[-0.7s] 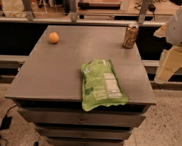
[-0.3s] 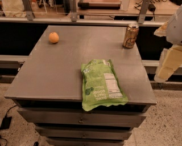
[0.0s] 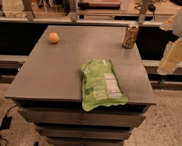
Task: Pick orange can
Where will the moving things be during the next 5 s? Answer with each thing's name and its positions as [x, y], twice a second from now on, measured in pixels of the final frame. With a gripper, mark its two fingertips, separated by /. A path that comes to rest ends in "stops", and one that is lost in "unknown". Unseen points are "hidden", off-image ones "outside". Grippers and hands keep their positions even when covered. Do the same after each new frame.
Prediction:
robot gripper with yellow fingers: [162, 72]/[161, 27] [158, 47]/[167, 8] [151, 37]/[164, 2] [142, 35]/[156, 3] [133, 34]/[148, 4] [127, 35]/[141, 7] [127, 37]/[142, 12] [127, 34]/[141, 14] [127, 31]/[140, 16] [126, 30]/[138, 19] [126, 32]/[135, 23]

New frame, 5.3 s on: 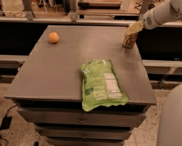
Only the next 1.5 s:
orange soda can: [131, 36] [132, 35] [130, 33] [128, 32]
robot gripper with yellow fingers: [125, 34]/[132, 25] [128, 33]/[131, 27] [126, 31]/[129, 26] [124, 30]/[127, 24]

